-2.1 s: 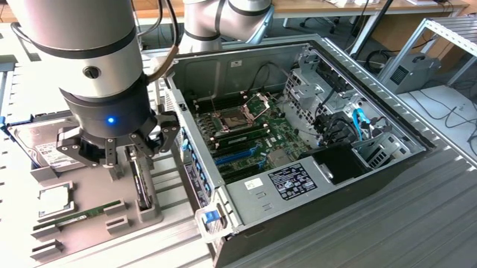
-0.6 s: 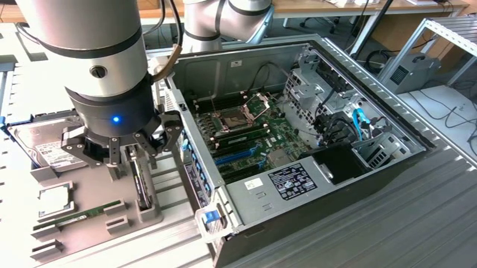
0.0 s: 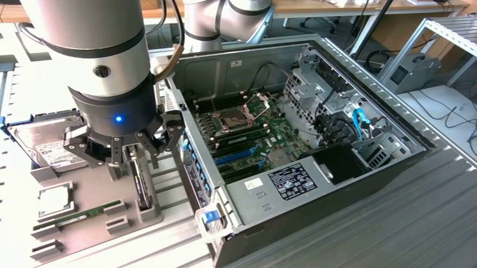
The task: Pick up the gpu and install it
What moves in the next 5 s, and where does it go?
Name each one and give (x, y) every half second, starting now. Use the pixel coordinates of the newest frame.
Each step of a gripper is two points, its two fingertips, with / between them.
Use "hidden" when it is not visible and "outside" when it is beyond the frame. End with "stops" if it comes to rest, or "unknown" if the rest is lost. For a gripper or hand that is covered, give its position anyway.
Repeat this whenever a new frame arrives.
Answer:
gripper: (155, 164)/(128, 171) (156, 164)/(129, 170) (157, 164)/(130, 170) (158, 164)/(132, 170) (159, 163)/(133, 169) (160, 163)/(134, 169) (161, 163)/(135, 169) (162, 163)/(136, 168) stops

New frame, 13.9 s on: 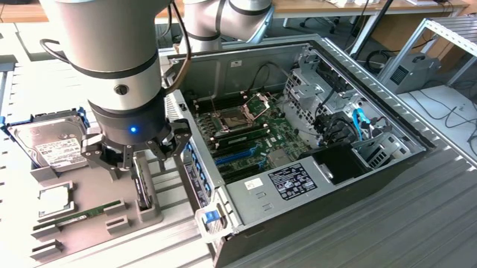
gripper: (162, 168)/(137, 174) (161, 167)/(137, 172) (159, 166)/(134, 172) (154, 168)/(129, 173) (152, 166)/(128, 172) (150, 162)/(126, 167) (149, 159)/(125, 164) (148, 161)/(124, 166) stops

